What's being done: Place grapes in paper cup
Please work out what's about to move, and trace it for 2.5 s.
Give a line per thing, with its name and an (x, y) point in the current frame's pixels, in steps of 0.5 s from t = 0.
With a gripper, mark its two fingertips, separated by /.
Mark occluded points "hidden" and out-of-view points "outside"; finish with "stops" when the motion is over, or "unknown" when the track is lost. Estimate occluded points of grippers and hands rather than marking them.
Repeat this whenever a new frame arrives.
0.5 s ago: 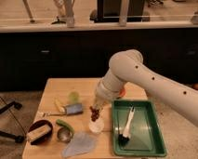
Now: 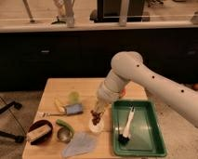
bunch of red grapes: (96, 118) (95, 119) (96, 120) (96, 122) (96, 123) (96, 124)
robot's right gripper: (97, 112)/(95, 111) (97, 114)/(95, 113) (97, 115)/(95, 114) (97, 116)/(95, 116) (97, 118)/(96, 117) (101, 121)/(91, 116)

